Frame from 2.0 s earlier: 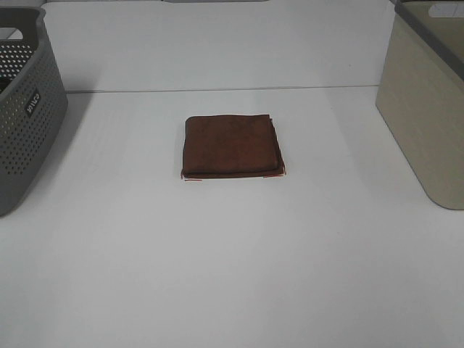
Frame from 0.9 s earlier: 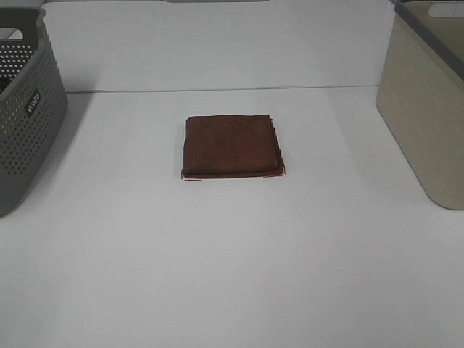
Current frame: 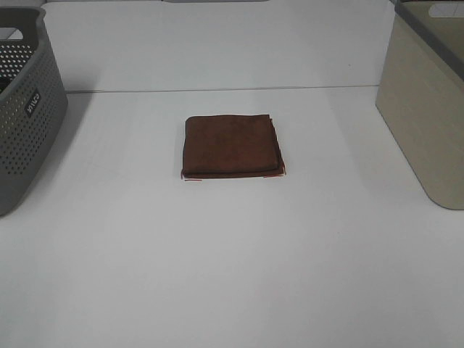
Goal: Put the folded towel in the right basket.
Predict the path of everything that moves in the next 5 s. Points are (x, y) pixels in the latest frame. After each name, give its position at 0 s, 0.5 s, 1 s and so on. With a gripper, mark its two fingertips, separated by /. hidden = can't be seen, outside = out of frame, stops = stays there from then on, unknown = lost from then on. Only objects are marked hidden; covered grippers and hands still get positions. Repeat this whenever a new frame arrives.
black robot gripper: outside outside outside outside outside outside outside outside outside (263, 91)/(302, 96) (252, 129)/(285, 139)

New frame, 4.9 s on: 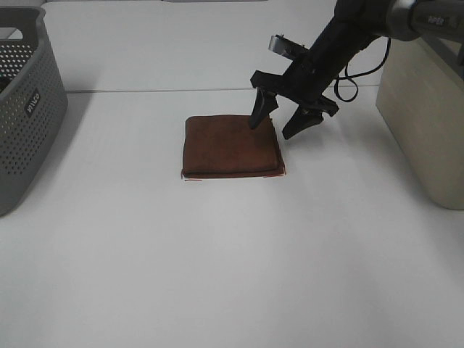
folded brown towel: (232, 146) (232, 146) (230, 146) (260, 105) (326, 34) (394, 6) hidden hidden hidden hidden hidden
black robot gripper: (252, 128)/(286, 138) (250, 136)/(281, 146) (255, 144)/(265, 147) (264, 87)/(269, 89) outside outside outside outside outside outside outside

